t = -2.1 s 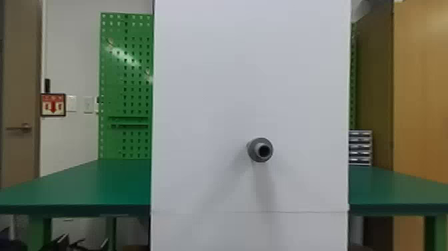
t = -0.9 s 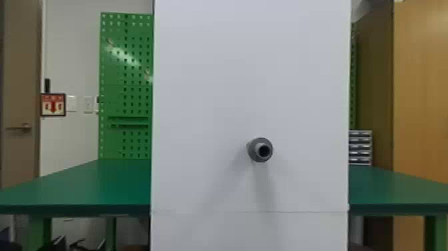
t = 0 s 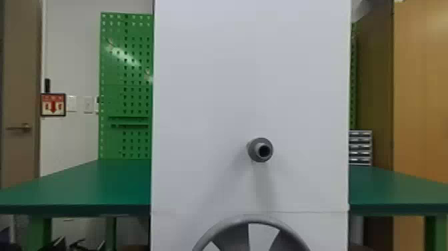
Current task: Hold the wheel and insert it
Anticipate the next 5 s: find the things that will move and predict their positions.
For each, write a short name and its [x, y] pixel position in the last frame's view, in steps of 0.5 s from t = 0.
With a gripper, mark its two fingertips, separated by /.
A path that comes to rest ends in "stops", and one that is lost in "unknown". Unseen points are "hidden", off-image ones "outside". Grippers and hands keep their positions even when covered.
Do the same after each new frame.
gray spoked wheel: [251, 250] [258, 250] [262, 233] [262, 210] [268, 185] [271, 164] [274, 154] [274, 152] [273, 151] [269, 151] [265, 151]
robot's left gripper: [72, 230]/[107, 233] [72, 230]/[107, 233] [73, 231]/[108, 234] [76, 230]/[111, 234] [77, 231]/[112, 234] [81, 230]/[116, 234] [83, 230]/[117, 234] stops
robot's right gripper: outside [316, 246]/[321, 246] [319, 223]/[324, 222] [319, 198]/[325, 198] [323, 177]/[328, 176] [327, 156]/[333, 156] [330, 148]/[335, 148] [330, 147]/[335, 147] [329, 146]/[334, 146] [323, 145]/[328, 145] [319, 145]/[324, 145]

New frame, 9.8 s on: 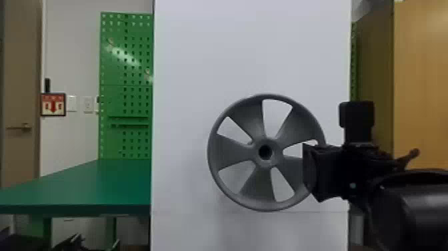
robot's right gripper: [316, 146]/[321, 146] [315, 146]/[319, 146] [314, 147]/[319, 146] [315, 146]/[320, 146] [314, 146]/[318, 145] [316, 148]/[320, 147] [318, 149]/[322, 149] [317, 149]/[321, 149] [316, 147]/[321, 147] [316, 147]/[327, 147] [305, 148]/[340, 149]

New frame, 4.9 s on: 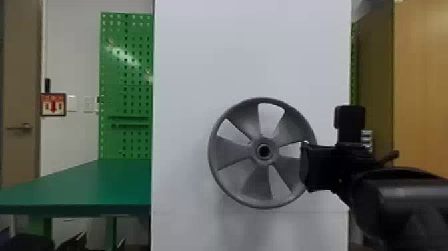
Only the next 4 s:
robot's left gripper: [92, 226]/[126, 230] [92, 226]/[125, 231] [91, 227]/[124, 231] [86, 228]/[120, 232] [76, 228]/[111, 231] stops
robot's right gripper: [306, 147]/[338, 149] [302, 148]/[344, 150] [300, 148]/[342, 150] [295, 163]/[340, 166] [294, 202]/[339, 202] [302, 249]/[346, 247] outside outside outside

